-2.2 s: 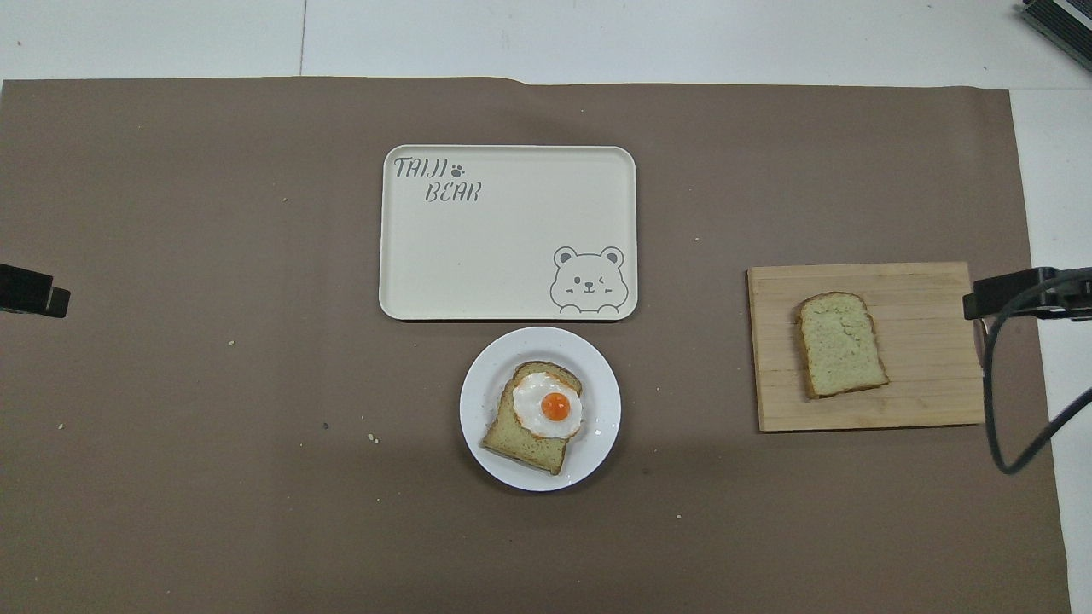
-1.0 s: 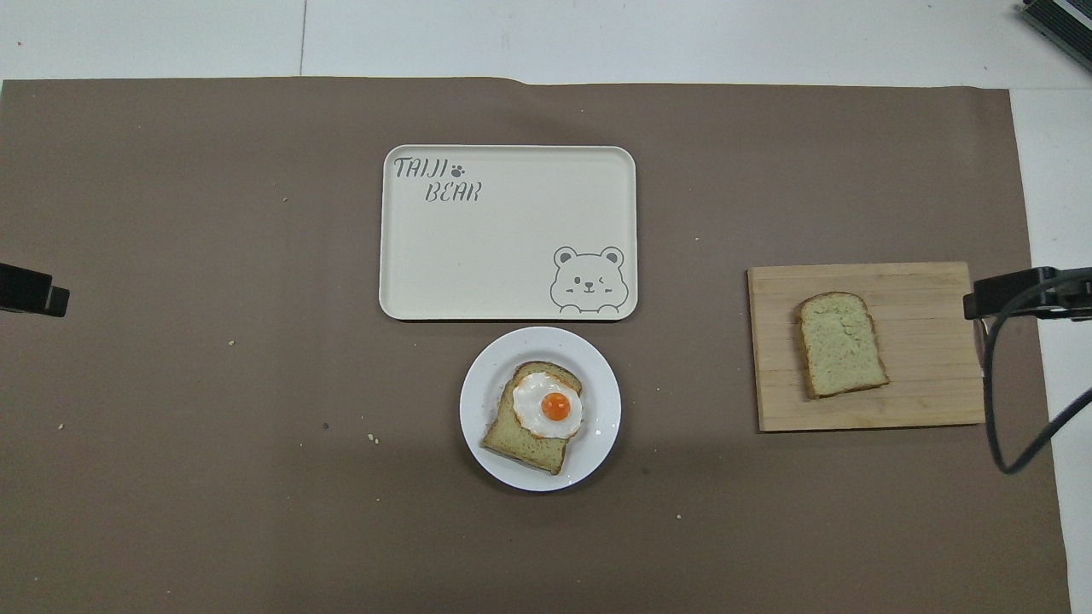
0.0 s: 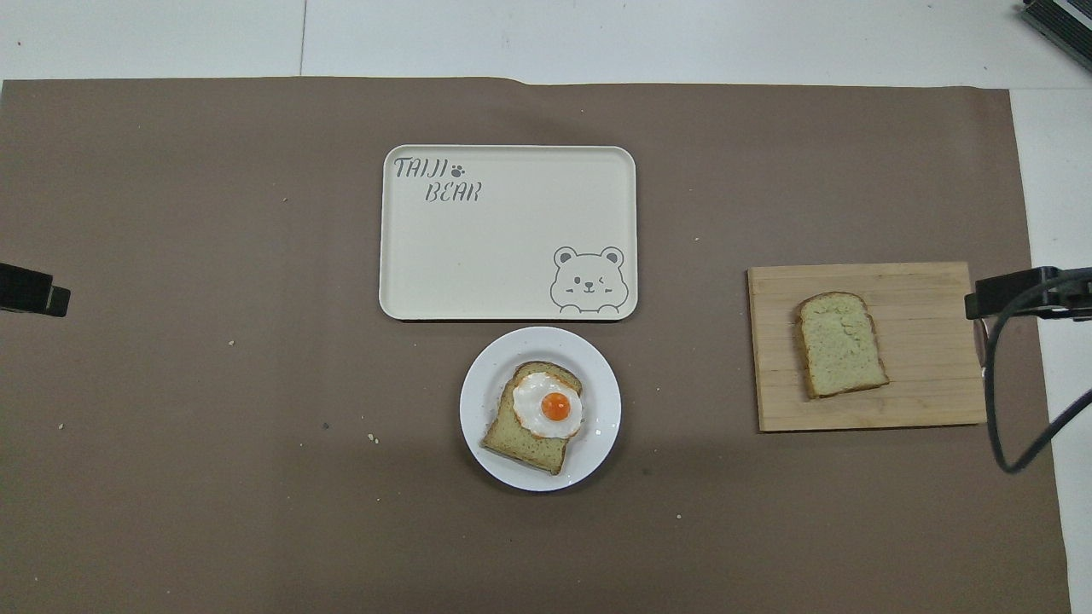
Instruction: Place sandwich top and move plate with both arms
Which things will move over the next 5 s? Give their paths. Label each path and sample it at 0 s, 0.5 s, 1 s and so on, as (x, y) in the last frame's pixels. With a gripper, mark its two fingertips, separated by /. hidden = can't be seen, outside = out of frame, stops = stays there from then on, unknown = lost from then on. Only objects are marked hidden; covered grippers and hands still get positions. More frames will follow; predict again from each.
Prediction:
robot's right gripper: (1074, 309)/(974, 307) (1075, 309)/(975, 307) (1075, 309)/(975, 307) (1074, 314)/(975, 312) (1070, 317)/(973, 314) (1038, 308)/(949, 310) (985, 311)/(913, 317) (957, 295)/(893, 304) (911, 306)/(855, 316) (902, 329)/(850, 340) (883, 337)/(855, 343)

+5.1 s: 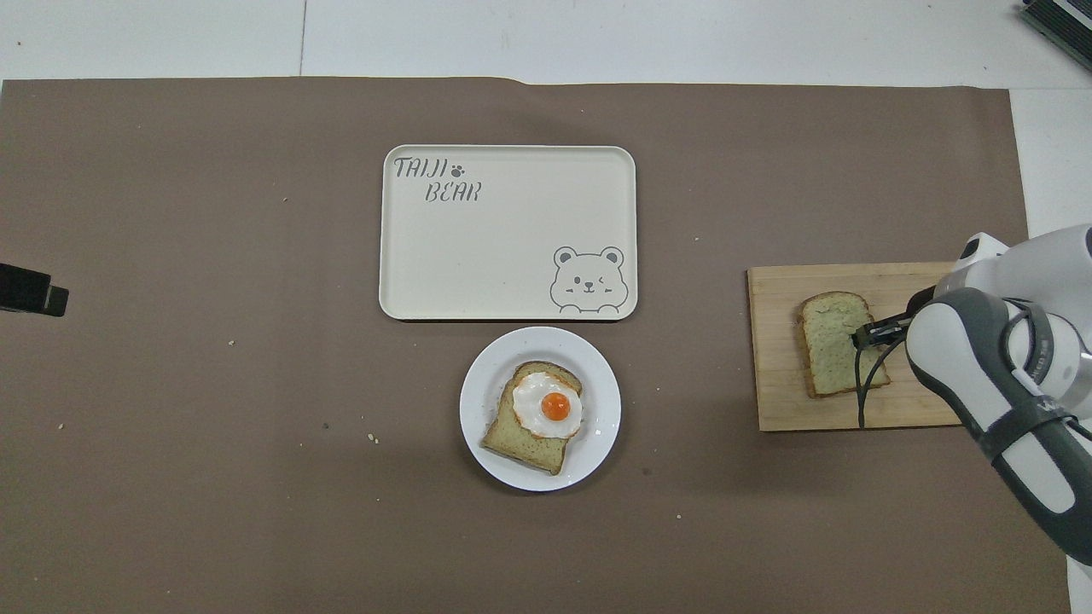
plain bread slice: (841, 345) (841, 343) (842, 336) (791, 338) (700, 348) (598, 373) (542, 398) stops
robot's left gripper: (56, 301)/outside (56, 301)/outside (56, 301)/outside (56, 301)/outside (56, 301)/outside (54, 301)/outside (53, 301)/outside (54, 301)/outside (59, 302)/outside (62, 305)/outside (148, 321)/(62, 313)
robot's right gripper: (878, 337)/(856, 342) (870, 338)/(862, 340) (882, 326)/(877, 327) (817, 334)/(813, 335) (742, 343)/(737, 343) (626, 372)/(621, 372) (570, 400)/(565, 400) (575, 402)/(570, 402) (579, 401)/(566, 402) (646, 350)/(586, 356) (748, 299)/(680, 299)

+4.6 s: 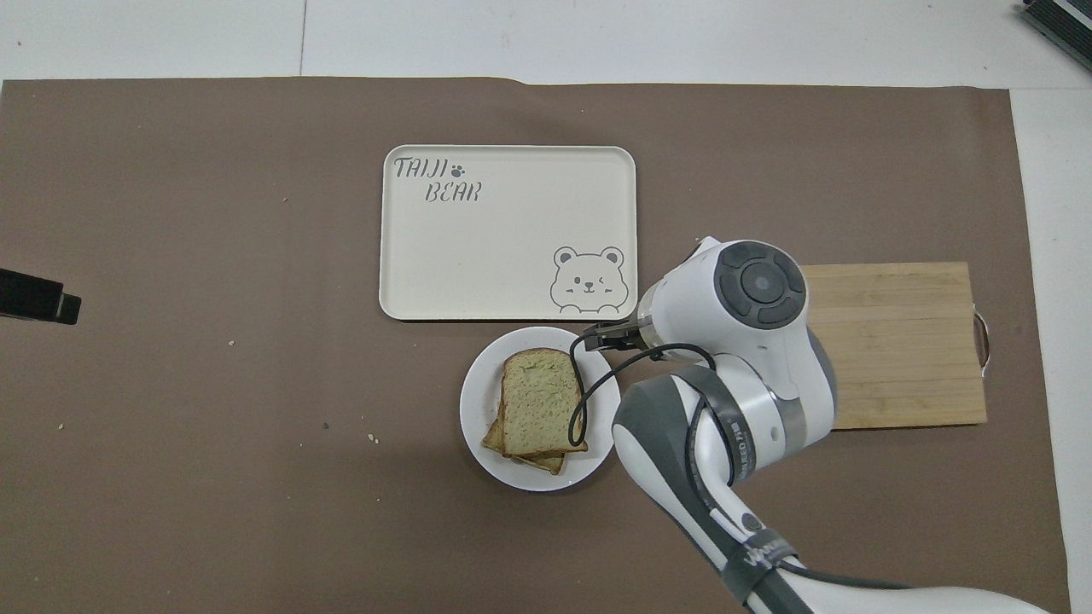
robot's left gripper: (69, 309)/outside (179, 320)/(100, 315) (328, 343)/(277, 346) (379, 389)/(352, 387) (396, 414)/(380, 413) (418, 428)/(410, 429) (449, 435)/(443, 433) (476, 438)/(468, 437) (476, 428)/(468, 427) (481, 418)/(472, 418) (485, 416)/(481, 416)
robot's right gripper: (665, 336)/(602, 342) (767, 298)/(697, 297) (857, 315)/(778, 308) (951, 308)/(869, 296) (1023, 309)/(934, 292) (1064, 315)/(967, 307) (1079, 309)/(981, 305) (1073, 309)/(976, 306) (1084, 309)/(984, 312) stops

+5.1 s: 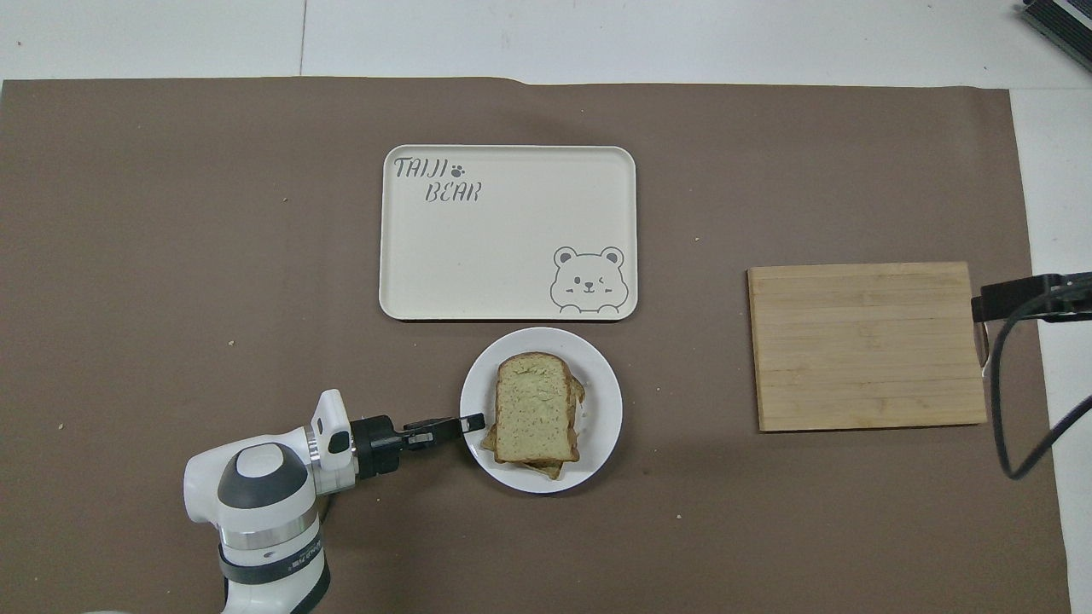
plain bread slice: (536, 408) (537, 401) (504, 347) (486, 292) (486, 251) (502, 241) stops
round white plate: (541, 409) (538, 406) (509, 351) (490, 297) (488, 257) (504, 248) stops
bread slice with egg: (534, 421) (533, 416) (505, 363) (488, 308) (485, 266) (500, 258) stops
robot's left gripper: (483, 417)/(482, 417) (481, 413)/(480, 413) (455, 370)/(454, 370) (434, 319)/(433, 319) (429, 272)/(428, 272) (453, 265)/(452, 266) (441, 244)/(428, 250) (391, 209)/(357, 214) (296, 215)/(242, 197) (150, 224)/(76, 194) (60, 271)/outside

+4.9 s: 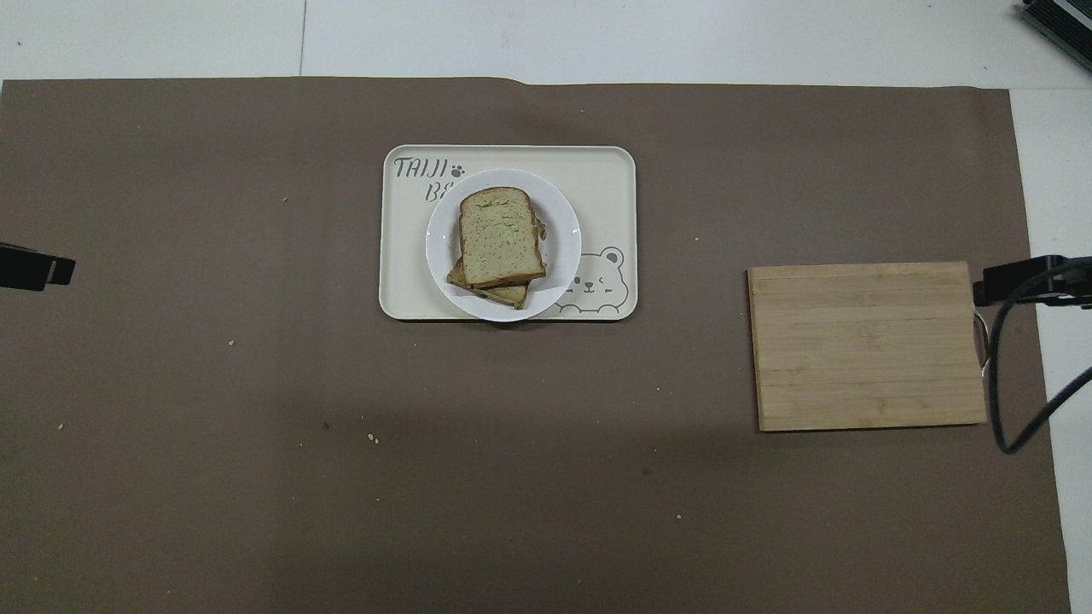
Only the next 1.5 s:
robot's left gripper: (63, 268)/outside (33, 281)/outside (28, 281)/outside (51, 293)/outside

